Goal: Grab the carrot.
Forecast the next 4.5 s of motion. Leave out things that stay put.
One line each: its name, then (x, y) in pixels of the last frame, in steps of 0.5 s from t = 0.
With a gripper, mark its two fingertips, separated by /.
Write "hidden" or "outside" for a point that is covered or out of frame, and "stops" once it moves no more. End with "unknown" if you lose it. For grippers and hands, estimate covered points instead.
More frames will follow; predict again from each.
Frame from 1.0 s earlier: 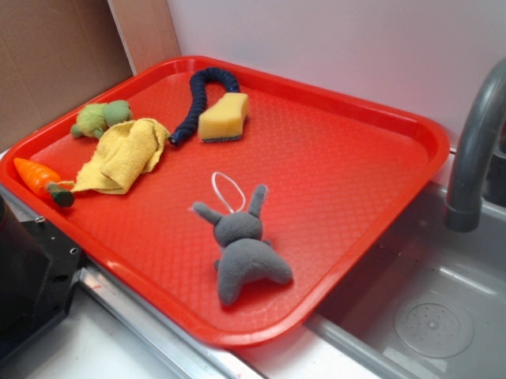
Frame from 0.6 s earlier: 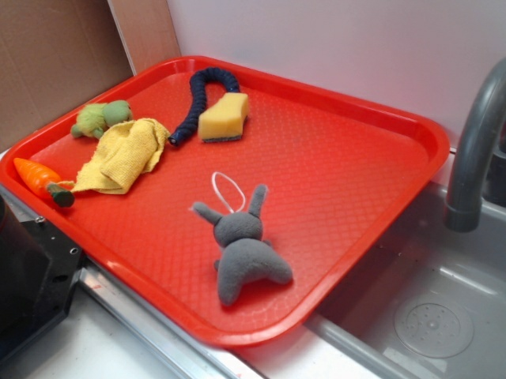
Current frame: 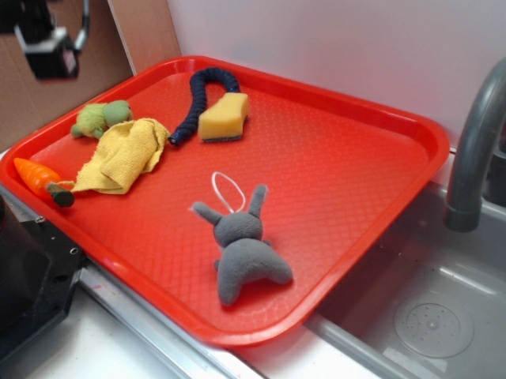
orange toy carrot: (43, 181) (43, 181) (43, 181) (50, 176) (62, 168) (80, 167) (77, 165) (77, 136) (111, 44) (148, 18)
yellow cloth: (123, 156) (123, 156) (123, 156) (128, 157) (135, 159) (144, 162) (143, 164) (142, 165) (134, 171) (134, 171)
green plush turtle: (101, 118) (101, 118) (101, 118) (101, 118) (101, 118) (105, 117) (114, 113) stops
robot's right gripper: outside/(58, 66) outside/(59, 85) outside/(67, 138) (9, 181)/(72, 167) (38, 177)/(97, 171) (68, 177)/(110, 179) (79, 188)/(117, 191) (73, 143)/(113, 152) (116, 51)/(157, 58) (154, 22)/(195, 31)

